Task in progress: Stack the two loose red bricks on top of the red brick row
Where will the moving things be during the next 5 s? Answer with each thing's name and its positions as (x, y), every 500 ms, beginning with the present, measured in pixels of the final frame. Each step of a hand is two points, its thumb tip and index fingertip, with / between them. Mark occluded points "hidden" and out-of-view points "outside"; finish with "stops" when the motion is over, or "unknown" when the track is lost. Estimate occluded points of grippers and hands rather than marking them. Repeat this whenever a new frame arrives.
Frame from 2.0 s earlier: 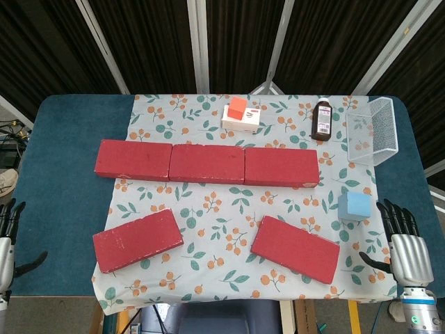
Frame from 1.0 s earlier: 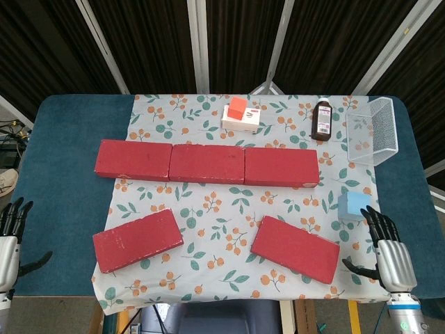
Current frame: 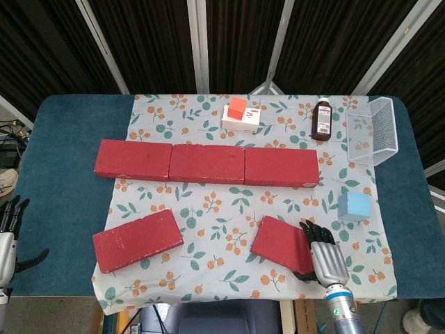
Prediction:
red brick: (296, 249) (296, 249) (296, 249) (295, 246) (297, 193) (263, 159) (238, 160) (235, 159) (237, 157) (242, 156) (243, 158)
left robot hand: (49, 249)/(29, 199) (47, 248)/(26, 199) (49, 248)/(29, 198) (49, 248)/(29, 198) (47, 246)/(26, 197) (42, 243)/(19, 195) (41, 241)/(18, 195) (42, 241)/(20, 195) (43, 242)/(22, 196) stops
right robot hand: (293, 271)/(300, 223) (284, 269)/(289, 221) (284, 267)/(290, 221) (283, 262)/(290, 219) (284, 216)/(290, 167) (254, 181)/(252, 134) (233, 180)/(226, 136) (230, 178)/(222, 136) (233, 176)/(225, 134) (236, 174)/(229, 134) (238, 176)/(231, 135)

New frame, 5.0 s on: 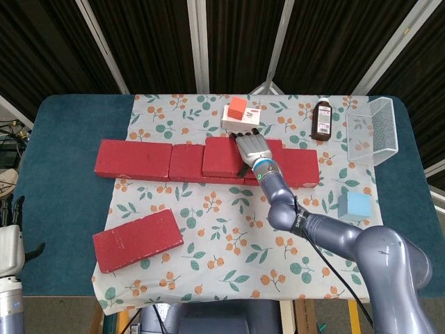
left robot hand: (44, 243)/(24, 196) (44, 243)/(24, 196) (45, 243)/(25, 196) (45, 243)/(25, 196) (44, 243)/(24, 196) (44, 243)/(24, 196) (43, 244)/(22, 197) (43, 241)/(22, 195) (56, 244)/(35, 196) (74, 248)/(59, 199) (112, 246)/(107, 195)
right robot hand: (238, 176)/(231, 135) (238, 177)/(232, 136) (239, 177)/(232, 137) (239, 178)/(232, 138) (240, 179)/(232, 138) (240, 178)/(232, 136) (239, 175)/(230, 132) (251, 170)/(243, 120) (319, 219)/(323, 164) (360, 252)/(383, 202) (364, 252)/(388, 202)

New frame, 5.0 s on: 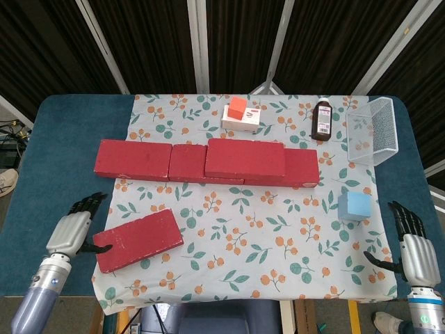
red brick: (138, 241) (138, 241) (138, 241) (138, 240) (138, 241) (138, 241) (138, 242) (137, 241) (135, 226) (147, 192) (152, 150)
left robot hand: (112, 246)/(107, 195) (140, 256)/(145, 207) (146, 262)/(151, 214) (148, 262)/(152, 216) (147, 261)/(151, 215) (144, 262)/(149, 215) (144, 263)/(148, 215) (144, 261)/(148, 214) (142, 246)/(147, 199) (148, 212)/(166, 167) (153, 170)/(173, 127)
right robot hand: (364, 252)/(388, 202) (364, 251)/(389, 202) (366, 250)/(393, 202) (368, 249)/(395, 201) (368, 249)/(396, 201) (368, 249)/(397, 202) (368, 249)/(396, 202) (368, 249)/(397, 202) (370, 248)/(399, 202) (373, 245)/(403, 202) (377, 245)/(407, 203)

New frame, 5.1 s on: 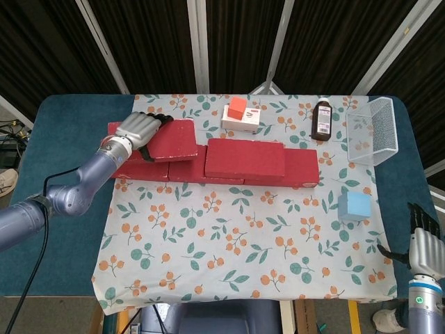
red brick: (152, 141) (154, 143) (158, 146) (162, 149) (162, 150) (163, 153) (165, 156) stops
left robot hand: (154, 161)/(173, 119) (156, 161)/(175, 120) (158, 165)/(177, 124) (160, 168)/(183, 130) (160, 168)/(183, 131) (161, 171)/(184, 134) (162, 173)/(185, 136) stops
right robot hand: (378, 245)/(408, 203) (378, 244)/(408, 202) (379, 244)/(409, 203) (380, 245)/(412, 204) (381, 245)/(413, 205) (382, 245)/(415, 205) (383, 245)/(417, 205) (385, 244)/(419, 205) (386, 244)/(420, 205) stops

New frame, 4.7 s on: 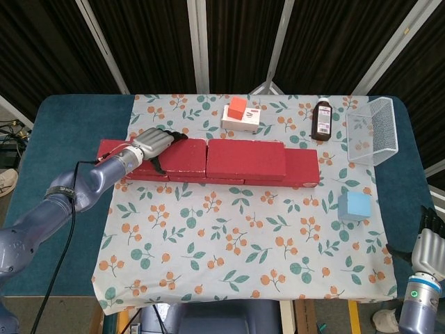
left robot hand: (165, 174)/(188, 138) (165, 173)/(187, 138) (165, 173)/(188, 137) (163, 171)/(186, 135) (149, 168)/(170, 132) (121, 167)/(135, 133) (114, 175)/(126, 143) (119, 177)/(130, 148) (122, 178)/(134, 149) (116, 174)/(124, 152) (87, 188)/(90, 160)

